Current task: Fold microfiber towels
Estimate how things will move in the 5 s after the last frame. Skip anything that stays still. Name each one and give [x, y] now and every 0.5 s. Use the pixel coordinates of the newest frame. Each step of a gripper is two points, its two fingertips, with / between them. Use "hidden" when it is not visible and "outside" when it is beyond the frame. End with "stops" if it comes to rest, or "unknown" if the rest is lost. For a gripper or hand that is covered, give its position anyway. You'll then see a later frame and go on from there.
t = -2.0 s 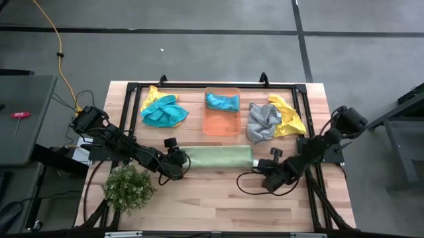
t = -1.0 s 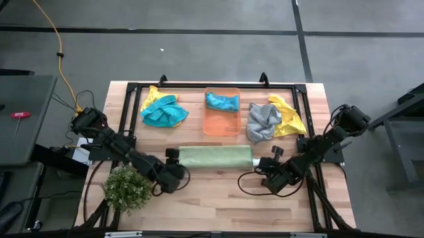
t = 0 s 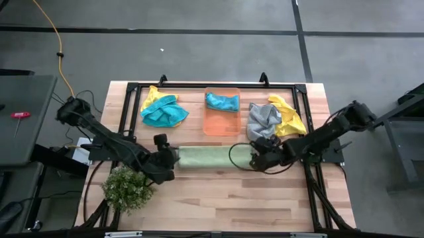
light green towel: [215, 157] [215, 157] [215, 157] [219, 156] [234, 154] [238, 152] [233, 151] [228, 151] [221, 150] [217, 150] [214, 150]
robot's left gripper: [178, 149]/[180, 157] [183, 153]/[184, 161] [183, 153]/[184, 162] [183, 154]/[184, 162] [183, 154]/[184, 162] [194, 154]/[195, 161] [205, 152]/[206, 153] stops
robot's right gripper: [251, 154]/[257, 146] [249, 157]/[258, 152] [243, 158]/[251, 155] [250, 156]/[253, 155] [274, 152]/[274, 152] [266, 152]/[266, 152] [252, 153]/[252, 153] [242, 150]/[242, 150] [225, 151]/[225, 151] [216, 152]/[216, 152] [211, 151]/[214, 148]

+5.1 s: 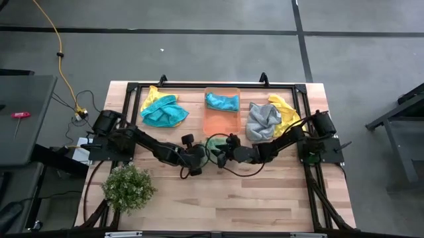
light green towel: [214, 150] [215, 150] [215, 150] [215, 150] [215, 150] [215, 150] [215, 150] [215, 150] [212, 145] [198, 120] [188, 106]
robot's left gripper: [201, 152]/[201, 152] [194, 147]/[194, 147] [207, 146]/[207, 146] [206, 149]/[206, 149] [199, 145]/[199, 145] [195, 151]/[195, 151] [194, 154]/[194, 154] [194, 152]/[194, 152] [180, 138]/[180, 138] stops
robot's right gripper: [211, 150]/[215, 146] [215, 149]/[220, 140] [220, 152]/[221, 150] [224, 158]/[225, 157] [234, 152]/[235, 151] [232, 152]/[240, 147] [226, 155]/[235, 152] [225, 154]/[232, 151] [226, 147]/[226, 146] [208, 114]/[208, 114] [193, 106]/[193, 106]

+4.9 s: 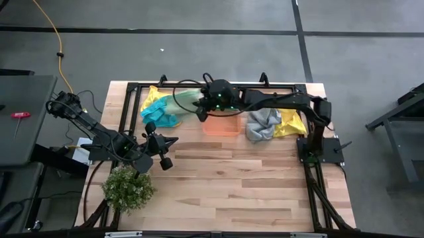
light green towel: [185, 104] [200, 111] [215, 109] [232, 110] [245, 112] stops
orange plastic bin: [222, 112] [222, 112] [227, 111] [240, 111] [249, 110] stops
folded blue towel: [222, 102] hidden hidden hidden [247, 101] stops
gray towel: [262, 122] [262, 122] [264, 122] [270, 122] [275, 123] stops
robot's right gripper: [194, 104]/[194, 104] [205, 108]/[205, 108] [223, 104]/[223, 104] [240, 107]/[240, 107] [255, 113]/[255, 113] [260, 114]/[260, 114] [259, 115]/[259, 114] [260, 111]/[265, 105] [257, 109]/[263, 104] [260, 109]/[260, 109] [262, 112]/[262, 112]

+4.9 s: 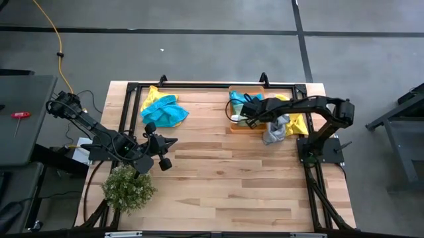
light green towel: [248, 114] [248, 114] [248, 114] [246, 113] [240, 113] [237, 113] [237, 113] [235, 112] [229, 111] stops
orange plastic bin: [248, 109] [248, 109] [248, 109] [245, 108] [240, 107] [237, 107] [237, 107] [234, 106] [229, 106] stops
folded blue towel: [246, 100] [246, 100] [246, 100] [244, 99] [239, 98] [237, 97] [236, 97] [234, 96] [230, 95] stops
robot's left gripper: [178, 139]/[178, 139] [178, 139]/[178, 139] [178, 139]/[178, 139] [178, 140]/[178, 140] [178, 140]/[178, 140] [178, 140]/[178, 140] [178, 140]/[178, 140] [178, 139]/[178, 139] [178, 139]/[178, 139] [179, 143]/[179, 143] [193, 145]/[193, 145]
robot's right gripper: [262, 112]/[262, 112] [245, 110]/[245, 110] [240, 115]/[240, 115] [243, 117]/[243, 117] [229, 117]/[229, 117] [229, 110]/[229, 110] [261, 109]/[261, 109] [252, 108]/[252, 108] [250, 107]/[250, 107] [264, 135]/[264, 135] [277, 147]/[277, 147]

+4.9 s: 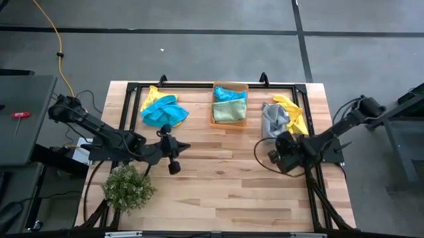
gray towel: [274, 123] [274, 123] [274, 123] [274, 124] [273, 126] [265, 134] [253, 148] [249, 152] [246, 155] [245, 156] [243, 158]
robot's left gripper: [191, 145]/[191, 145] [195, 146]/[195, 146] [194, 148]/[194, 148] [194, 147]/[194, 147] [194, 147]/[194, 147] [195, 152]/[195, 152] [206, 160]/[206, 162] [210, 159]/[210, 165] [210, 157]/[211, 163] stops
robot's right gripper: [275, 144]/[275, 144] [275, 144]/[275, 144] [273, 145]/[278, 144] [269, 142]/[275, 141] [271, 141]/[273, 140] [246, 148]/[246, 148] [223, 158]/[223, 158] [216, 159]/[216, 159] [212, 160]/[213, 159] [209, 163]/[213, 159] [210, 168]/[214, 163]

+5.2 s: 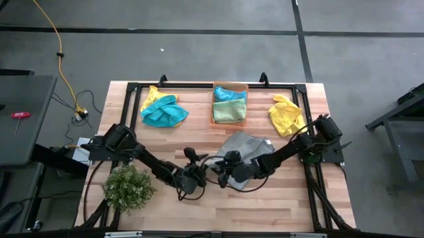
robot's left gripper: [208, 154]/[210, 161] [204, 156]/[206, 162] [205, 157]/[206, 165] [199, 171]/[199, 179] [203, 166]/[205, 174] [204, 164]/[206, 171] [206, 169]/[206, 169] [200, 161]/[200, 161] [197, 161]/[197, 161] [197, 161]/[197, 161] [190, 159]/[190, 159]
robot's right gripper: [212, 169]/[215, 164] [212, 169]/[216, 163] [212, 169]/[216, 163] [216, 165]/[220, 160] [216, 165]/[220, 159] [216, 165]/[220, 159] [216, 167]/[220, 161] [229, 193]/[228, 185] [238, 195]/[238, 187] [237, 194]/[238, 187] [244, 191]/[244, 191]

